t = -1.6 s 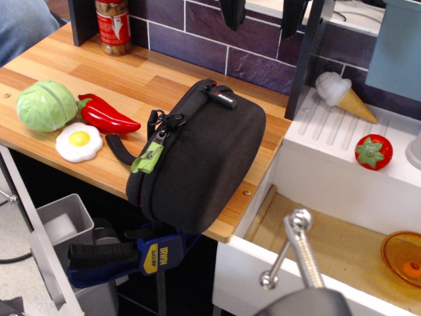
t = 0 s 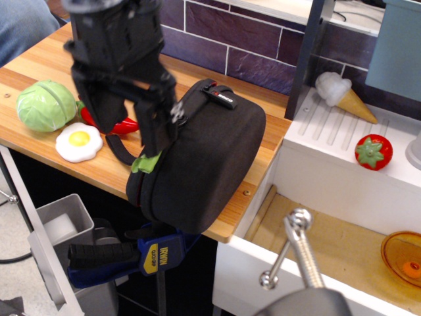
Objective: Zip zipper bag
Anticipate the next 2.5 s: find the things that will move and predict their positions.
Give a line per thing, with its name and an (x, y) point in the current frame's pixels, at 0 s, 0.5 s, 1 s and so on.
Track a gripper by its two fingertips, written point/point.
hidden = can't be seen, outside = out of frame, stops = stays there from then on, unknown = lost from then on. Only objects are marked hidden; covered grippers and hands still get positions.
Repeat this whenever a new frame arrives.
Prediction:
black robot gripper: (106, 132)/(151, 157) (114, 154)/(159, 180) (128, 166)/(161, 187) (135, 181)/(147, 189) (118, 208)/(129, 215) (101, 234)/(111, 240)

